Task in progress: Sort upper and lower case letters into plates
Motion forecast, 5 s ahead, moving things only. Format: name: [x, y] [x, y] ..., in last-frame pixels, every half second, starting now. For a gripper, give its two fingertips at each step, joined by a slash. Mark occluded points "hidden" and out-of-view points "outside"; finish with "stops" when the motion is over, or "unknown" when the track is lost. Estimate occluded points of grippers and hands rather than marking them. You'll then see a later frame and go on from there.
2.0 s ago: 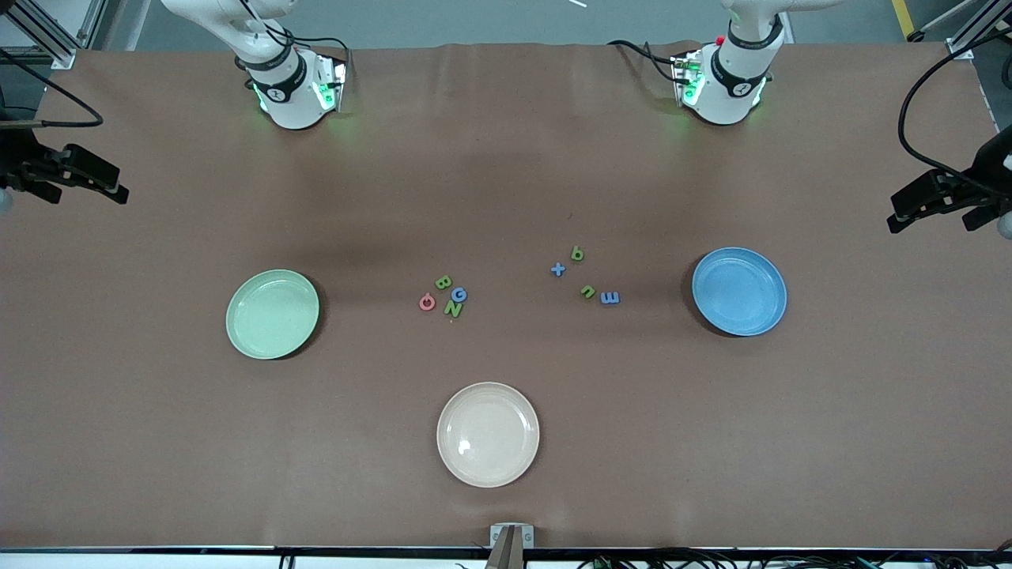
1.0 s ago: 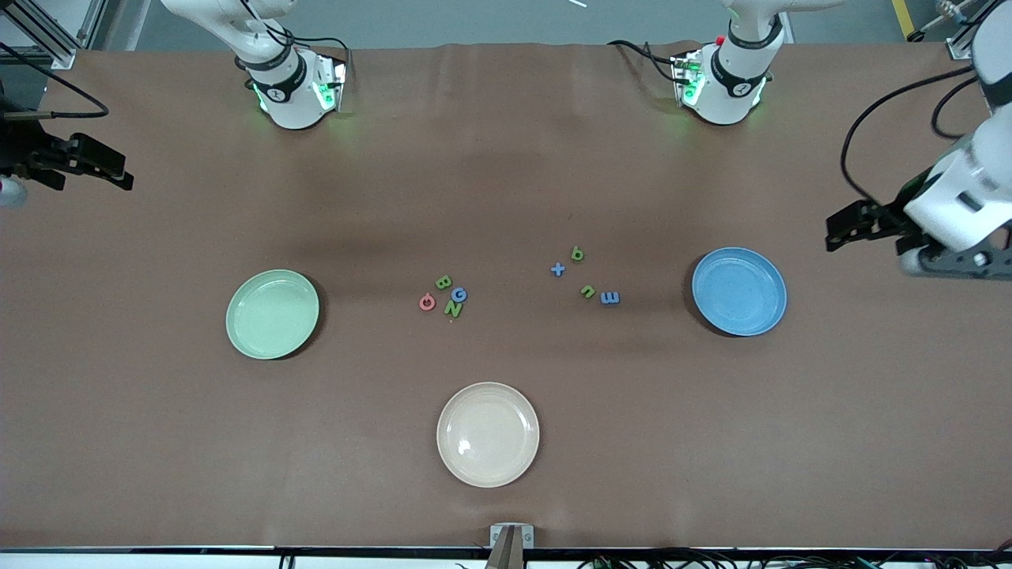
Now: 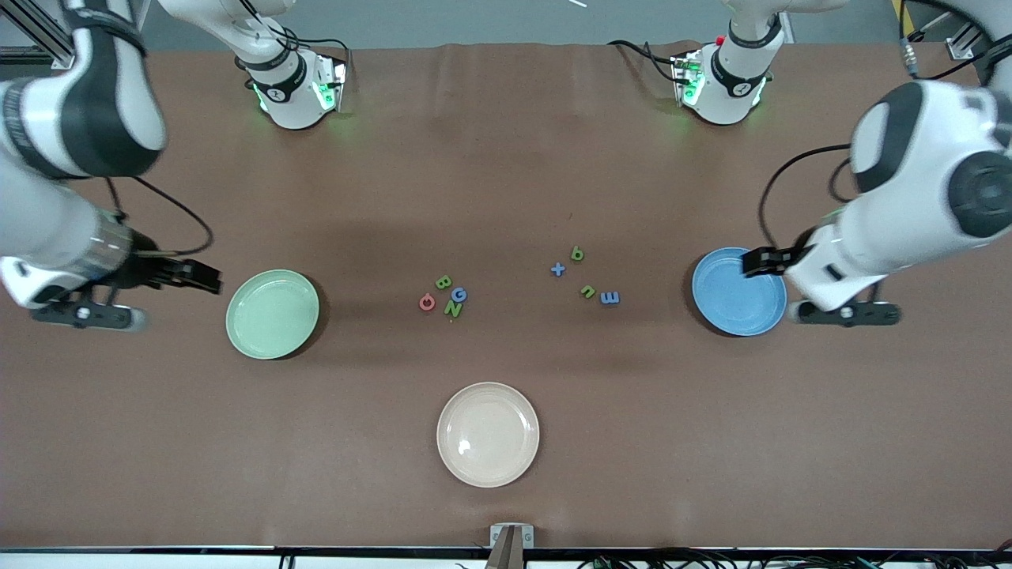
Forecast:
red letter Q: [427, 302] [427, 302] [427, 302] hidden hidden hidden hidden hidden hidden [278, 302] [279, 302]
robot's left gripper: [747, 273]/[800, 274] [635, 301]/[681, 294] [607, 302]/[649, 294] [598, 299]/[637, 291] [592, 298]/[630, 293] [597, 301]/[636, 298] [597, 300]/[635, 297] [600, 300]/[632, 297] [602, 300]/[627, 298] [605, 300]/[622, 299] [622, 295]/[639, 293]
robot's right gripper: [163, 284]/[217, 288] [319, 303]/[360, 318] [371, 309]/[406, 327] [405, 304]/[436, 321] [411, 299]/[439, 314] [419, 298]/[435, 306] [387, 303]/[401, 309] [271, 308]/[287, 311] [254, 304]/[269, 305] [267, 300]/[286, 302] [283, 303]/[322, 309]

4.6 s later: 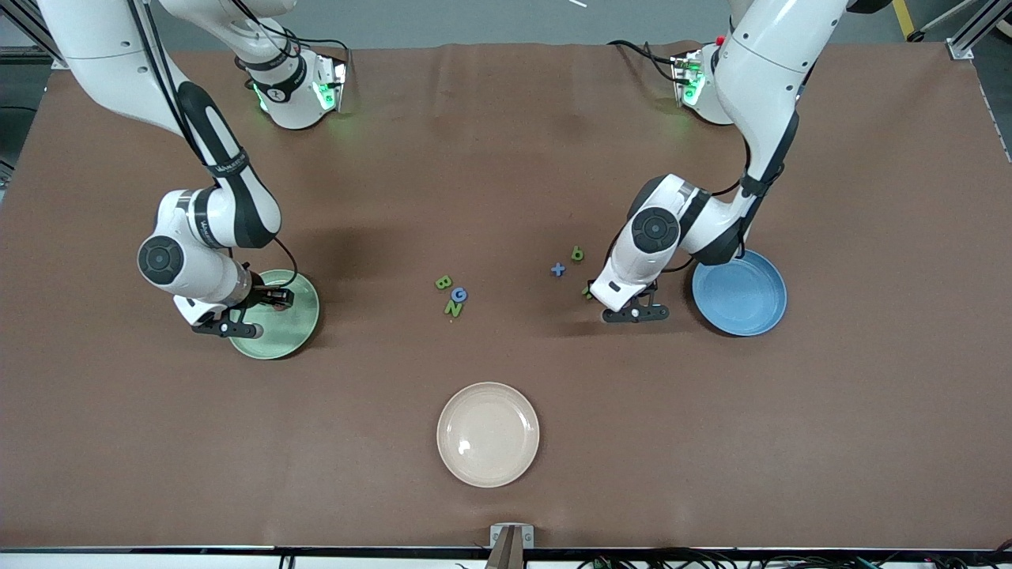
robot's left gripper: [605, 300]/[622, 299] [630, 294]/[649, 292] [699, 288]/[719, 288] [716, 284]/[734, 286] [724, 281]/[742, 282] [722, 283]/[739, 285] [718, 285]/[750, 288] [698, 284]/[741, 289] [646, 290]/[689, 289] [594, 302]/[636, 301] [574, 304]/[615, 304]
robot's right gripper: [265, 300]/[287, 302] [297, 303]/[336, 310] [388, 293]/[425, 306] [427, 300]/[461, 312] [437, 302]/[464, 312] [433, 309]/[446, 314] [333, 319]/[347, 322] [291, 312]/[305, 314] [285, 308]/[300, 310] [276, 306]/[315, 312] [362, 292]/[399, 305]

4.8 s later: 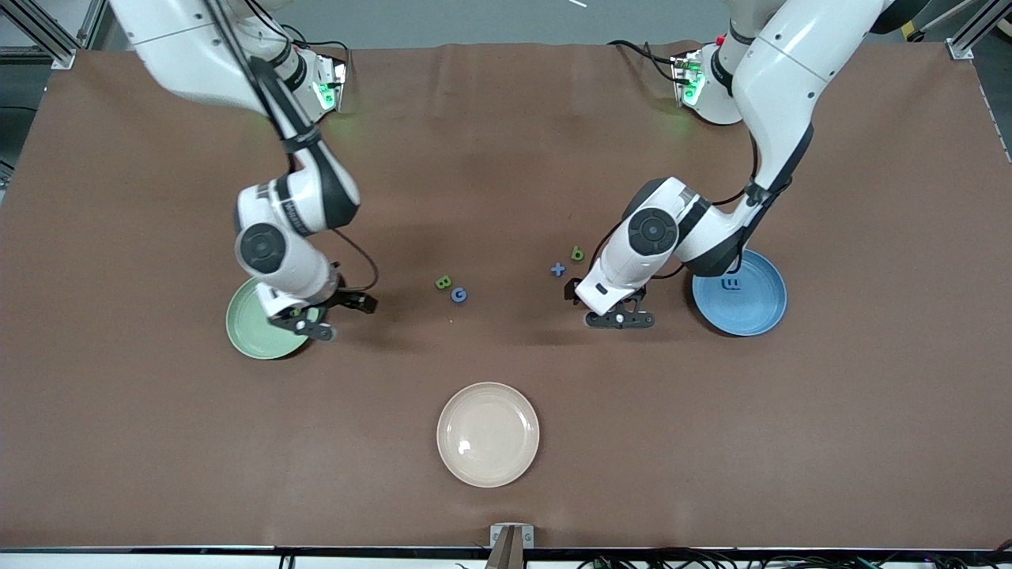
green uppercase B: [443, 281] [443, 281] [443, 281] [442, 281] [436, 282] hidden hidden hidden [251, 302] hidden [251, 302]
robot's left gripper: [576, 302]/[616, 302] [576, 303]/[616, 304] [573, 299]/[613, 298] [574, 296]/[606, 294] [577, 295]/[601, 293] [580, 294]/[594, 293] [591, 294]/[606, 293] [656, 289]/[672, 289] [724, 281]/[740, 282] [760, 285]/[775, 287] [755, 289]/[770, 292]
robot's right gripper: [327, 298]/[366, 308] [385, 288]/[421, 302] [409, 276]/[443, 292] [419, 268]/[452, 285] [429, 276]/[445, 284] [413, 282]/[425, 288] [321, 290]/[336, 294] [240, 297]/[255, 298] [246, 298]/[261, 299] [245, 295]/[284, 298] [337, 280]/[375, 292]

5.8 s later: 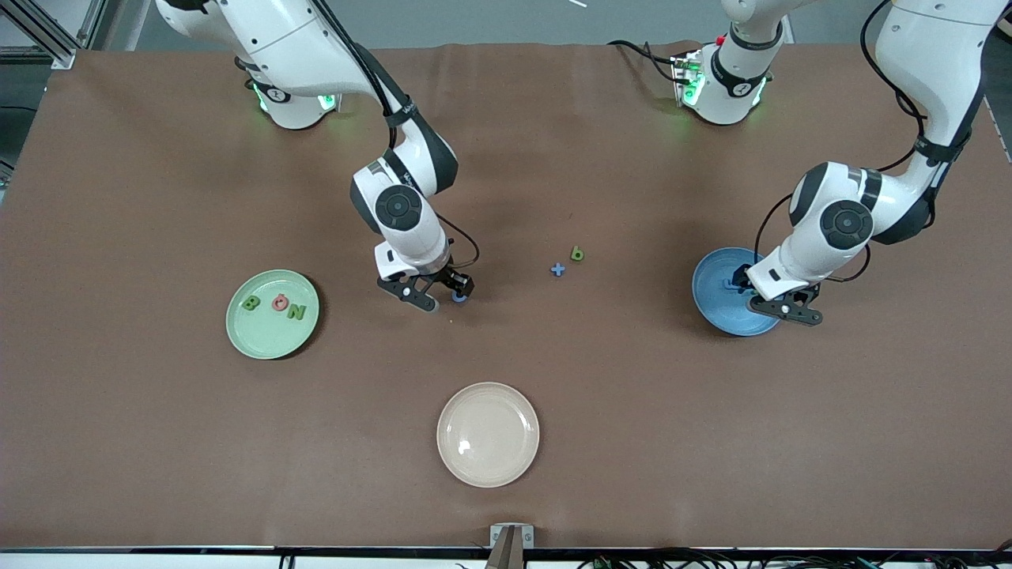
blue letter G: [459, 294] hidden hidden hidden hidden hidden hidden hidden hidden [275, 324] [275, 324]
robot's left gripper: [741, 290]/[781, 300] [680, 286]/[725, 288] [596, 286]/[639, 283] [546, 280]/[587, 276] [535, 277]/[575, 272] [533, 270]/[572, 265] [538, 272]/[573, 266] [541, 273]/[569, 269] [542, 273]/[565, 269] [545, 273]/[559, 271] [557, 280]/[572, 278]
robot's right gripper: [432, 277]/[462, 292] [439, 288]/[467, 301] [444, 289]/[465, 300] [446, 291]/[459, 297] [364, 307]/[379, 313] [264, 320]/[280, 323] [262, 325]/[277, 326] [261, 323]/[282, 326] [230, 316]/[272, 320] [140, 275]/[194, 278] [88, 279]/[146, 284]

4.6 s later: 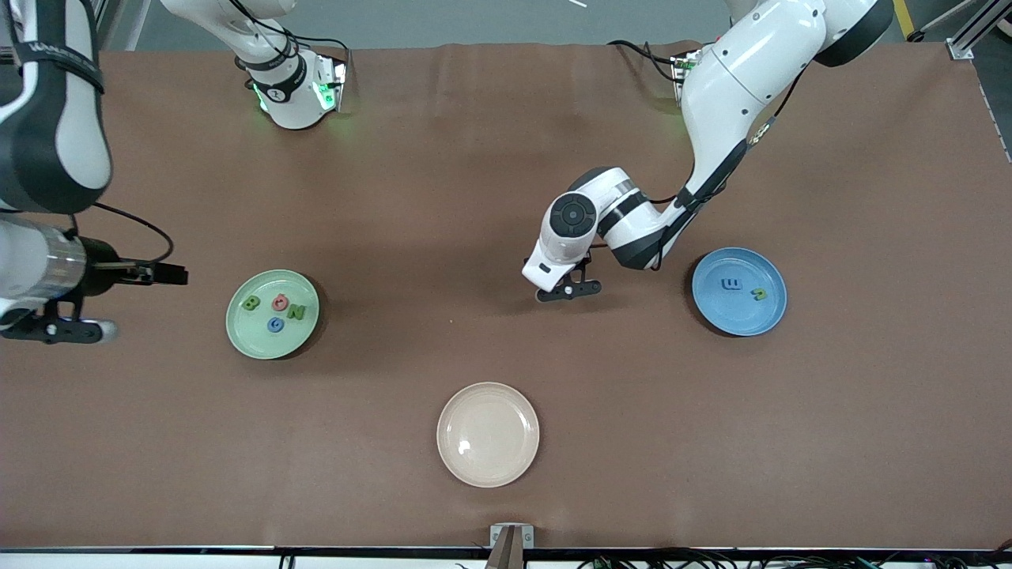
robot's left gripper: [545, 273]/[559, 271] [565, 281]/[579, 278] [615, 279]/[631, 277] [678, 272]/[695, 271] [697, 273]/[713, 274] [707, 275]/[723, 276] [708, 280]/[723, 283] [706, 280]/[721, 282] [706, 280]/[722, 282] [693, 280]/[734, 285] [641, 269]/[684, 269]
robot's right gripper: [128, 275]/[183, 278] [85, 279]/[143, 284] [86, 273]/[145, 277] [80, 251]/[141, 254] [86, 218]/[146, 220] [82, 206]/[142, 208] [74, 198]/[136, 200] [73, 192]/[135, 193] stops

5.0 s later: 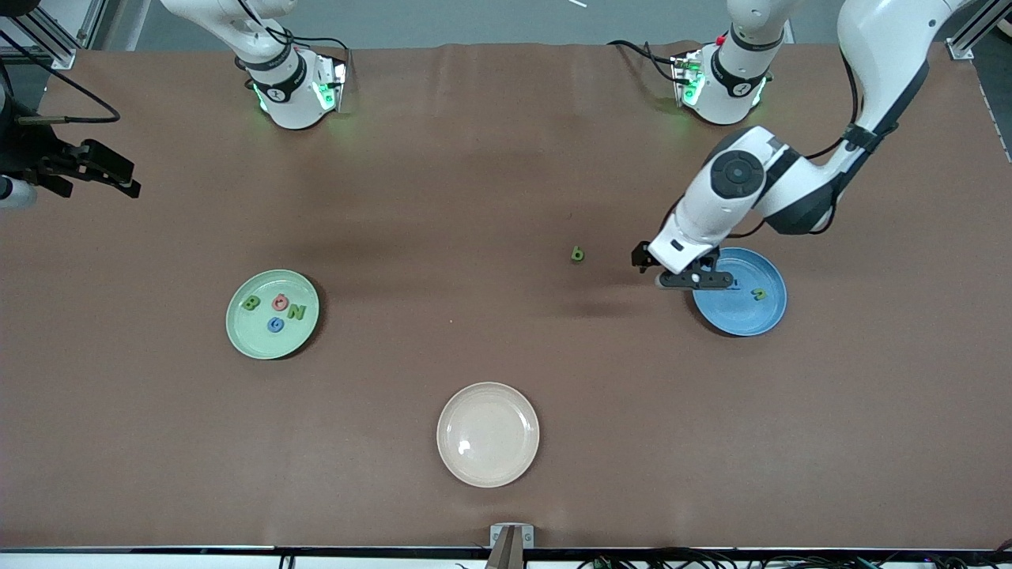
robot's left gripper: [641, 269]/[684, 269] [587, 243]/[629, 246] [560, 251]/[600, 255] [559, 258]/[597, 261] [561, 260]/[594, 260] [566, 260]/[587, 260] [568, 260]/[581, 260] [576, 266]/[589, 265] [654, 274]/[668, 275] [741, 283]/[756, 286] [748, 301]/[762, 305]

